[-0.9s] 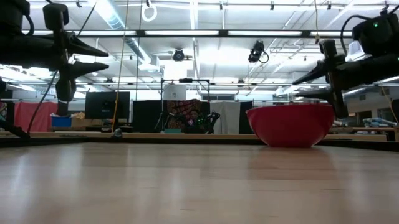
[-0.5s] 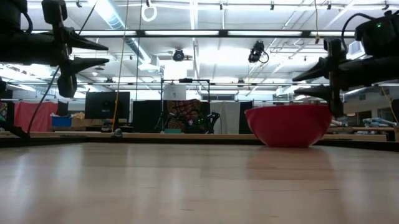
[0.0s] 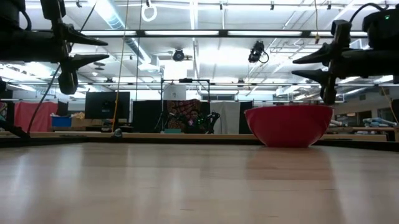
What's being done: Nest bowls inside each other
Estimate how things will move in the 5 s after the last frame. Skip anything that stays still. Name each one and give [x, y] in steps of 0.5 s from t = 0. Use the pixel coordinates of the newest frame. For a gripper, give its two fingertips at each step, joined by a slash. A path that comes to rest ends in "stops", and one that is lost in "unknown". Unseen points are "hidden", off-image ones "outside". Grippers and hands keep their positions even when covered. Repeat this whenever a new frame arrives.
robot's left gripper: [108, 54]/[107, 45] [108, 53]/[107, 44] [107, 44]/[106, 37] [107, 45]/[106, 39] [107, 45]/[106, 39] [107, 49]/[107, 44] stops
robot's right gripper: [296, 59]/[295, 68] [296, 38]/[295, 42] [303, 34]/[303, 34] [310, 61]/[310, 61] [315, 57]/[315, 57] [316, 52]/[316, 53] stops

